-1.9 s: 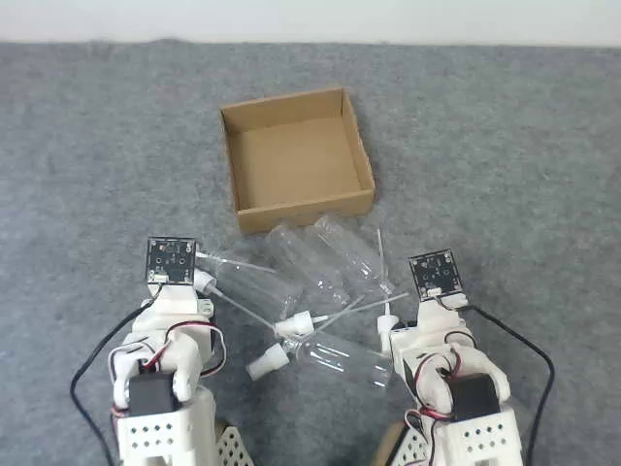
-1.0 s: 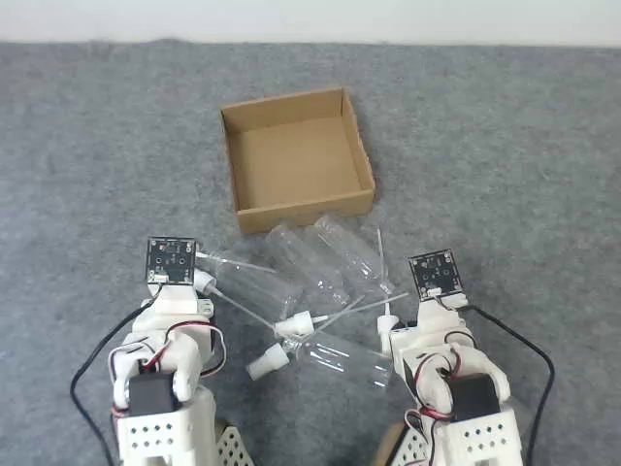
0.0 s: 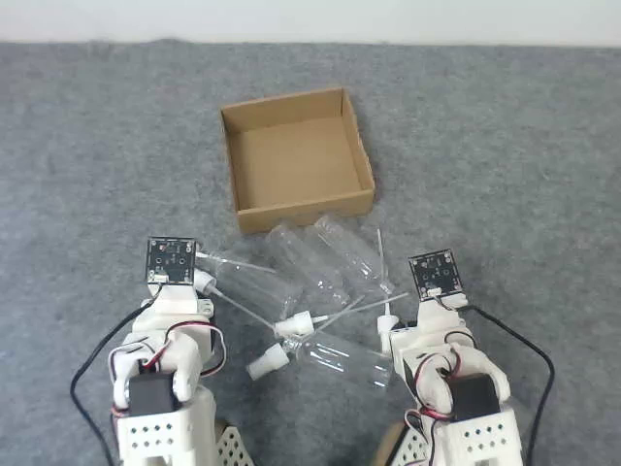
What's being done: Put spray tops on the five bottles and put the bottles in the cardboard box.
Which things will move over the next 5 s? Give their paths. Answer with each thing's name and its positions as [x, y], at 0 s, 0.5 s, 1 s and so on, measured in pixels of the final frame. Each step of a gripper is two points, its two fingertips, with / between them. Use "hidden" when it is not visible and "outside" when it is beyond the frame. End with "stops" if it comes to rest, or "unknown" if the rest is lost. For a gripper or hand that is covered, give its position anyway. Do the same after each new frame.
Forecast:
right gripper: [418, 308]/[425, 306] [418, 308]/[425, 306] [418, 308]/[425, 306] [418, 308]/[425, 306] [418, 308]/[426, 306] [415, 302]/[426, 298] [406, 278]/[418, 272] [396, 253]/[406, 247] [380, 255]/[392, 246] [350, 268]/[369, 247] [323, 301]/[343, 275]

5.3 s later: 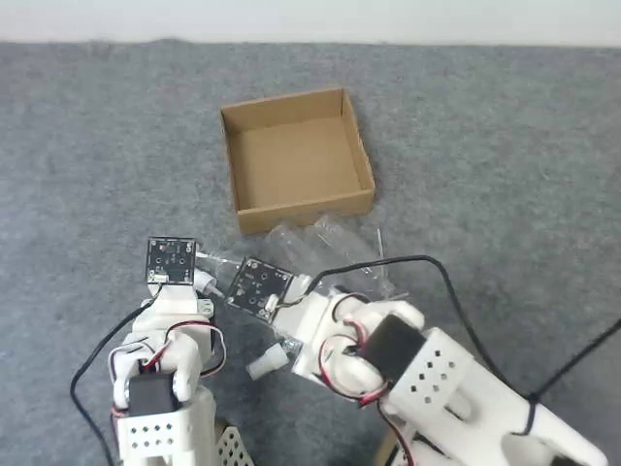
right gripper: [307, 321]/[328, 292] [313, 355]/[333, 322] [319, 363]/[337, 329] [324, 370]/[342, 336] [331, 369]/[349, 334] [332, 369]/[350, 334] [332, 372]/[348, 340] [335, 364]/[355, 334] [339, 353]/[366, 324] [338, 342]/[369, 312] [328, 330]/[363, 298]

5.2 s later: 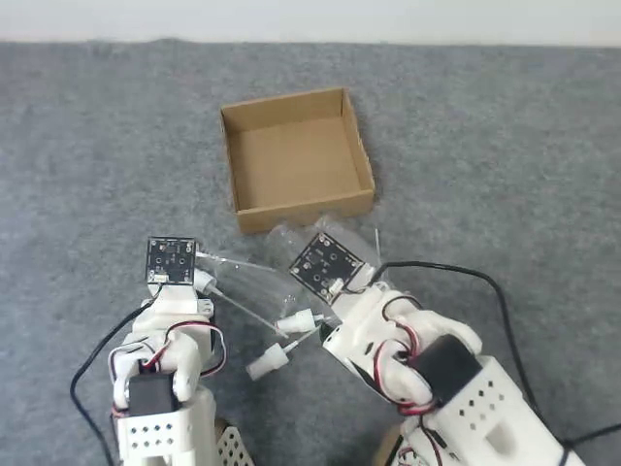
clear plastic bottle: hidden [363, 309] [367, 302] [369, 297] [371, 291] [372, 287] [373, 285] [374, 284] [372, 283] stops
left gripper: [180, 289]/[186, 289] [180, 289]/[186, 289] [180, 289]/[186, 289] [180, 263]/[185, 263] [179, 237]/[184, 238] [181, 223]/[186, 225] [182, 215]/[187, 216] [183, 208]/[190, 208] [186, 217]/[196, 213] [184, 223]/[198, 217] [181, 228]/[197, 219]
right gripper: [324, 325]/[360, 292] [331, 310]/[368, 278] [336, 303]/[374, 272] [339, 299]/[377, 268] [342, 296]/[380, 264] [344, 292]/[382, 260] [345, 290]/[383, 258] [345, 288]/[383, 257] [343, 286]/[381, 255] stops

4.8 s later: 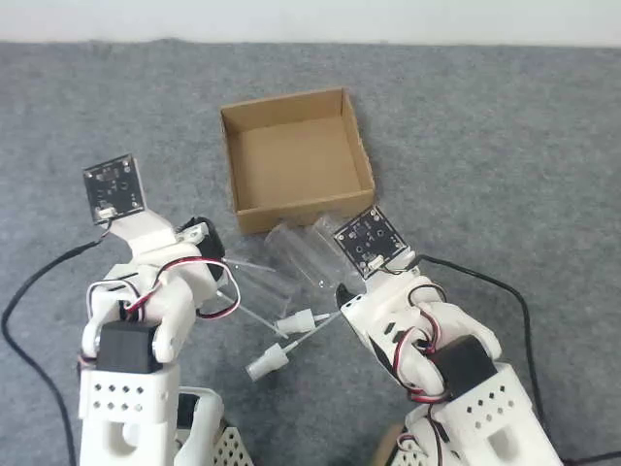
clear plastic bottle: [251, 282] [251, 282] [251, 282] [251, 282] [251, 282] [251, 282] [251, 283] [250, 284] [244, 293] [242, 299] [233, 303]
white spray top with tube: [210, 256] [210, 256] [210, 256] [210, 256] [210, 256] [210, 256] [207, 258] [205, 260] [198, 271] [192, 279] [187, 275]
white spray top with tube: [222, 295] [222, 295] [222, 295] [222, 295] [222, 295] [222, 295] [222, 294] [221, 292] [211, 306] [206, 315] [199, 318]
left gripper: [184, 224]/[199, 217] [177, 233]/[194, 222] [171, 239]/[188, 227] [165, 245]/[182, 231] [160, 248]/[178, 234] [152, 255]/[170, 242] [159, 257]/[177, 243] [166, 259]/[185, 243] [165, 259]/[182, 244] [162, 266]/[179, 251] [157, 263]/[174, 249]

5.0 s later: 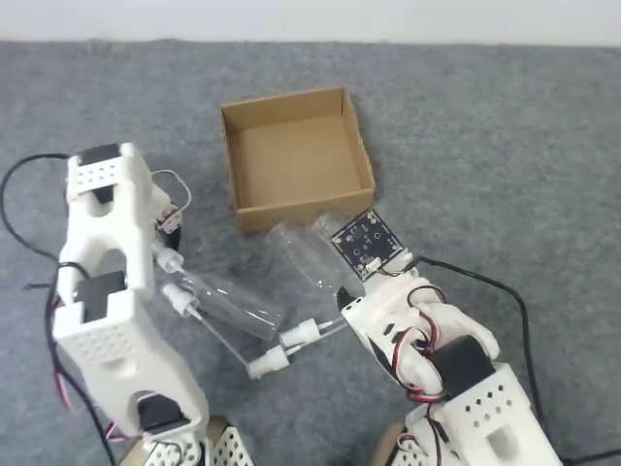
clear plastic bottle: [233, 303] [226, 301] [224, 302] [230, 308] [241, 316] [248, 322] stops
white spray top with tube: [187, 275] [174, 266] [164, 255] [154, 245] [150, 233] [151, 221] [153, 212] [169, 214] [185, 217] [190, 210] [191, 197]
left gripper: [157, 263]/[174, 249] [144, 255]/[160, 240] [132, 243]/[148, 228] [121, 231]/[136, 217] [116, 218]/[131, 203] [118, 204]/[132, 190] [120, 192]/[135, 179] [134, 184]/[149, 168] [147, 177]/[163, 158] [145, 173]/[160, 154] [145, 165]/[160, 143]
right gripper: [342, 286]/[378, 255] [338, 283]/[376, 253] [338, 282]/[376, 252] [338, 282]/[376, 252] [338, 282]/[376, 252] [338, 282]/[376, 252] [338, 282]/[376, 252] [339, 278]/[377, 250] [341, 274]/[379, 247] [335, 278]/[373, 249] [328, 274]/[365, 246]

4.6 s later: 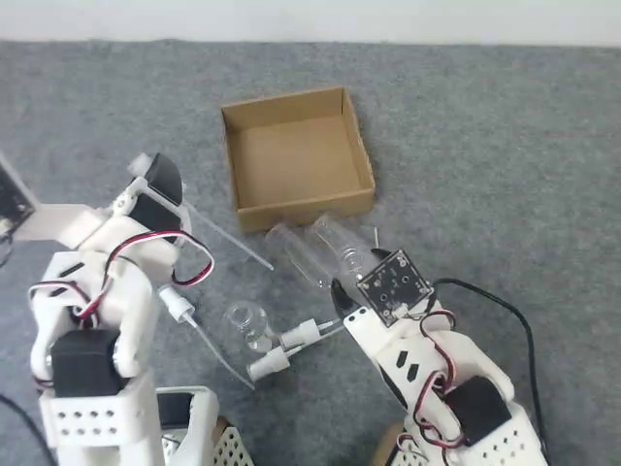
clear plastic bottle: [369, 281] [362, 278] [353, 282] [351, 283] [343, 292] [339, 292] [332, 299] stops
white spray top with tube: [191, 209] [191, 194] [204, 208] [208, 221] [207, 235] [207, 239] [209, 240] [210, 239] [211, 239] [208, 238] [197, 236]
left gripper: [145, 173]/[159, 153] [146, 163]/[160, 141] [156, 181]/[172, 157] [161, 196]/[178, 173] [156, 214]/[175, 188] [153, 219]/[175, 193] [155, 219]/[177, 194] [156, 218]/[178, 193] [157, 217]/[179, 193] [152, 217]/[175, 192] [139, 218]/[162, 190]
right gripper: [334, 279]/[372, 249] [327, 273]/[364, 245] [318, 279]/[354, 249] [315, 281]/[350, 250] [309, 292]/[339, 256] [305, 290]/[335, 255] [296, 300]/[322, 262] stops

